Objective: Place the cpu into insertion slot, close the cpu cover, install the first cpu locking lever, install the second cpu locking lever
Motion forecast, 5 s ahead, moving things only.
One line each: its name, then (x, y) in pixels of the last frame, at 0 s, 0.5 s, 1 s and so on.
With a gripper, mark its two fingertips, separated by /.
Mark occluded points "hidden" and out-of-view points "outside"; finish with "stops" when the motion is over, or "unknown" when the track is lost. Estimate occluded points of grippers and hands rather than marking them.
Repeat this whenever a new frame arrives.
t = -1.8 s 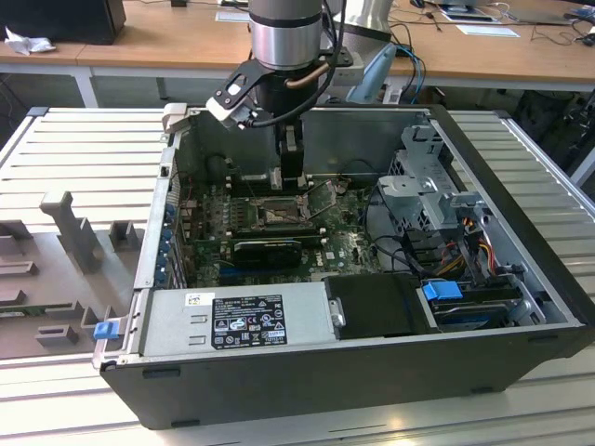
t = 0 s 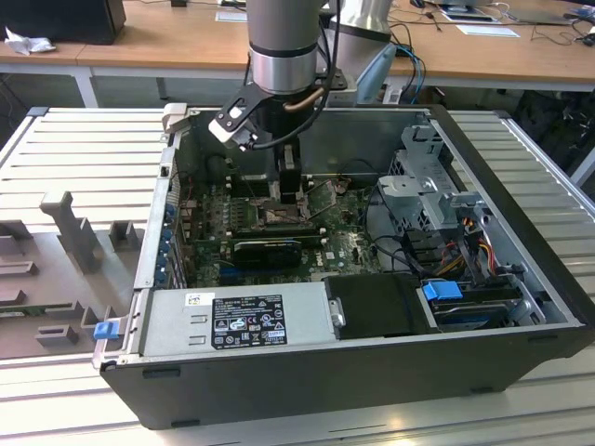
square silver CPU: (287, 198) (285, 201) (283, 204) (281, 206) (281, 207) stops
gripper: (288, 203)/(285, 184) (285, 206)/(282, 188) (283, 210)/(281, 191) (282, 215)/(280, 196) (282, 220)/(280, 201) (281, 220)/(280, 202) (281, 222)/(280, 203) (281, 222)/(280, 202) (281, 222)/(280, 200) (281, 217)/(280, 200) (281, 209)/(281, 206)

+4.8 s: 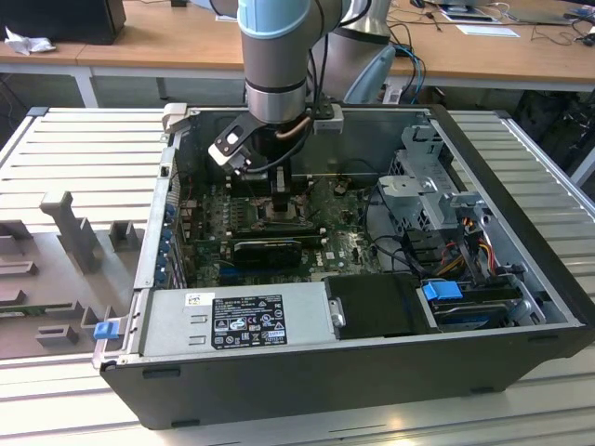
gripper: (281, 211)/(281, 205) (281, 207)/(281, 207) (281, 205)/(281, 205) (281, 204)/(281, 204) (286, 204)/(286, 204) (287, 203)/(287, 203) (287, 197)/(287, 197) (287, 194)/(287, 194) (289, 192)/(289, 191) (291, 188)/(291, 188) (292, 185)/(292, 185)

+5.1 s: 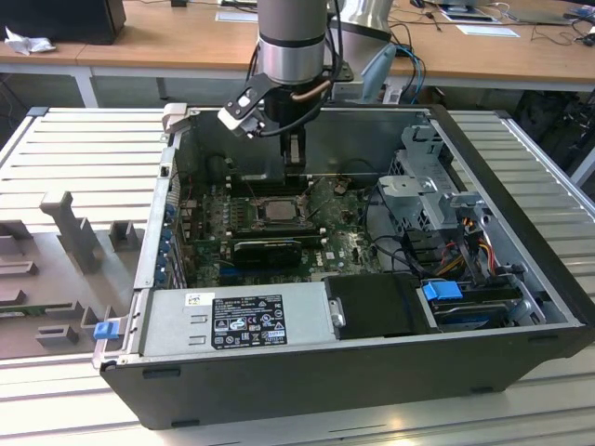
gripper: (292, 185)/(292, 185) (296, 184)/(296, 184) (299, 184)/(299, 184) (302, 184)/(302, 183) (305, 184)/(305, 183) (310, 183)/(310, 183) (313, 183)/(313, 183) (315, 183)/(315, 183) (320, 183)/(320, 183) (326, 183)/(326, 183) (329, 184)/(329, 184)

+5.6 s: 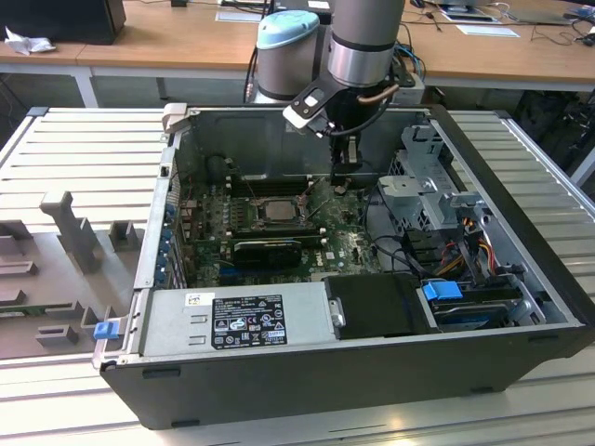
metal CPU socket cover: (313, 195) (313, 195) (313, 195) (313, 195) (313, 195) (312, 194) (311, 194) (308, 193) (306, 192) (298, 198) (291, 203)
gripper: (336, 185)/(336, 185) (339, 187)/(339, 187) (338, 190)/(338, 190) (335, 191)/(335, 190) (334, 191)/(334, 190) (333, 191)/(333, 190) (331, 191)/(331, 191) (330, 191)/(330, 191) (327, 191)/(327, 191) (318, 191)/(318, 191) (303, 192)/(303, 192)

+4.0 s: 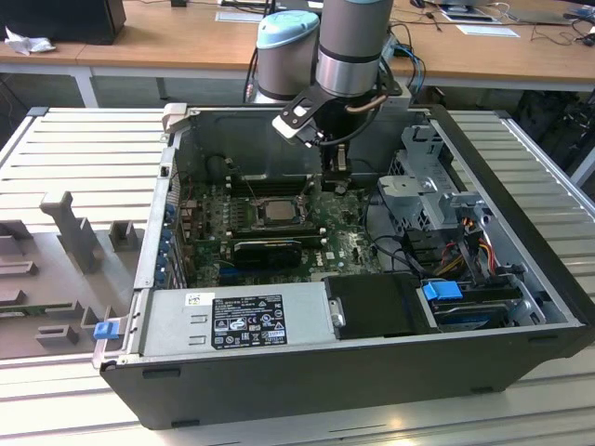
metal CPU socket cover: (306, 192) (298, 198) (291, 203) (283, 209) stops
gripper: (327, 191)/(327, 191) (318, 191)/(318, 191) (303, 192)/(303, 192) (301, 197)/(301, 196) (292, 199)/(292, 198) (284, 199)/(284, 199) (282, 199)/(282, 199) (281, 198)/(281, 198) (281, 196)/(281, 196) (282, 192)/(282, 192) (282, 187)/(282, 187)

